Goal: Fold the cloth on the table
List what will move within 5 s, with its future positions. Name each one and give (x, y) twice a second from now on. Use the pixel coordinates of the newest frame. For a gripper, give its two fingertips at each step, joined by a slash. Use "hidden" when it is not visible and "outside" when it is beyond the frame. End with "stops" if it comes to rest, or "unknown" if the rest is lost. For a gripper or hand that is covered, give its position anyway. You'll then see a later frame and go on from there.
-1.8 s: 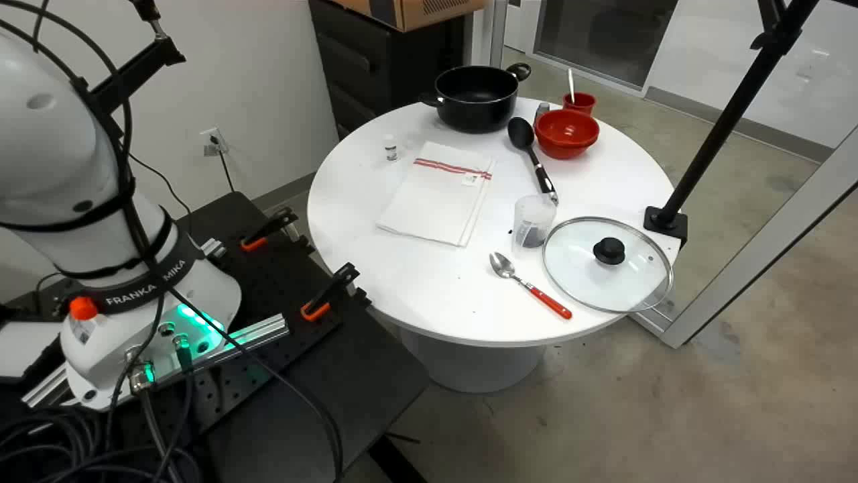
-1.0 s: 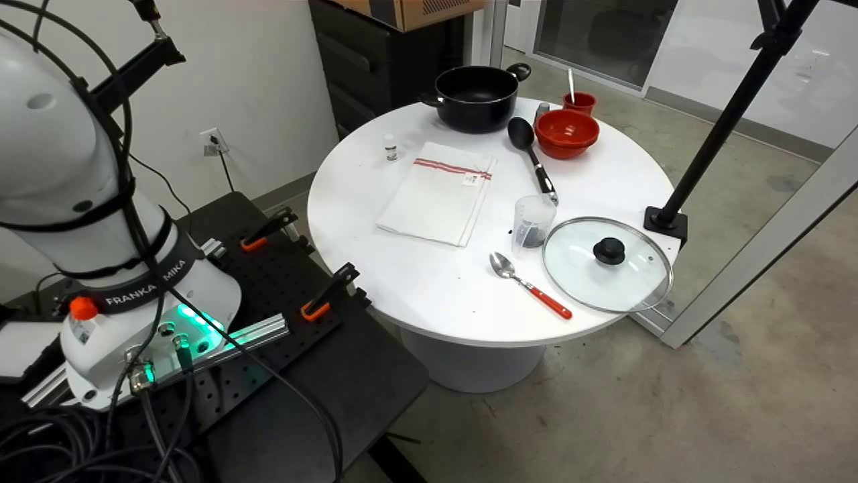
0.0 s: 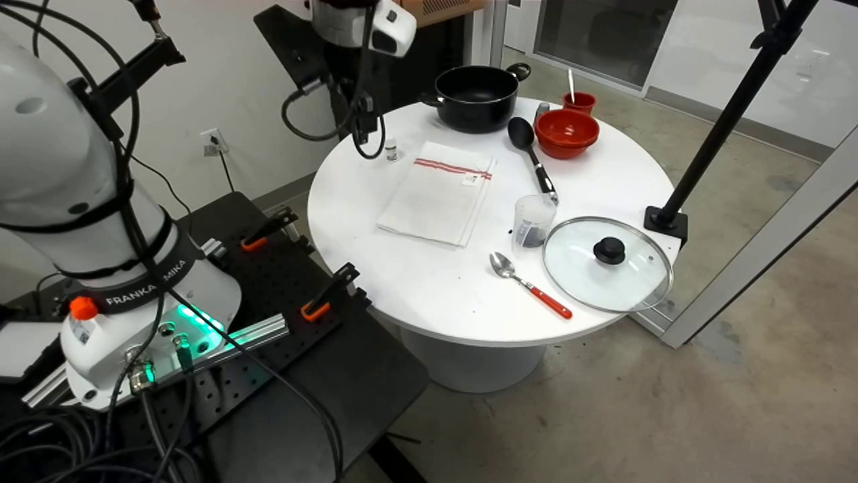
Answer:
spoon with red handle: (528, 284) (528, 284) (528, 284) (528, 284) (528, 284) (528, 284) (528, 284) (528, 284) (524, 279) (514, 278) (504, 279)
gripper: (362, 143)/(339, 111) (374, 200)/(354, 163) (444, 204)/(417, 176) (448, 204)/(421, 176) (467, 197)/(444, 167) (480, 208)/(460, 177) (479, 232)/(457, 205) (485, 247)/(464, 219) (485, 256)/(463, 229) (487, 244)/(464, 218) (488, 231)/(464, 205)

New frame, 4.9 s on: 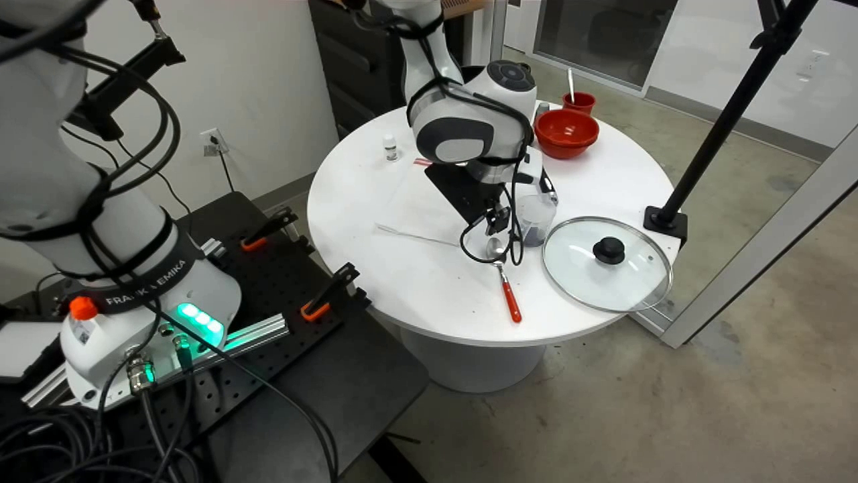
white cloth with red stripes: (437, 193) (437, 193) (437, 193) (437, 193) (437, 194) (438, 196) (440, 203) (441, 215) (452, 190) (449, 164) (450, 169)
gripper: (488, 233)/(464, 207) (482, 221)/(456, 195) (474, 231)/(449, 204) (471, 251)/(448, 225) (471, 252)/(455, 233) (465, 241)/(463, 238) (463, 243)/(461, 241) (460, 246)/(458, 243) (461, 166)/(459, 164) (462, 116)/(460, 114) (463, 130)/(461, 128)

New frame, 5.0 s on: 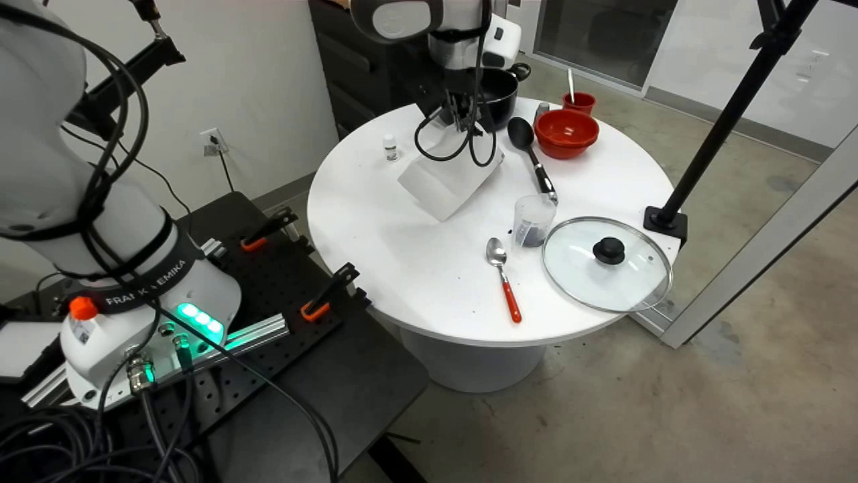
white cloth with red stripes: (450, 169) (457, 165) (461, 167) (464, 169) (465, 172) (471, 178) (475, 180) stops
gripper: (463, 130)/(461, 128) (466, 124)/(465, 122) (467, 135)/(466, 134) (467, 129)/(465, 128) (461, 128)/(460, 126) (480, 146)/(479, 144) (490, 148)/(489, 147) (494, 138)/(493, 136) (492, 140)/(490, 131) (497, 139)/(494, 116) (477, 163)/(467, 139)

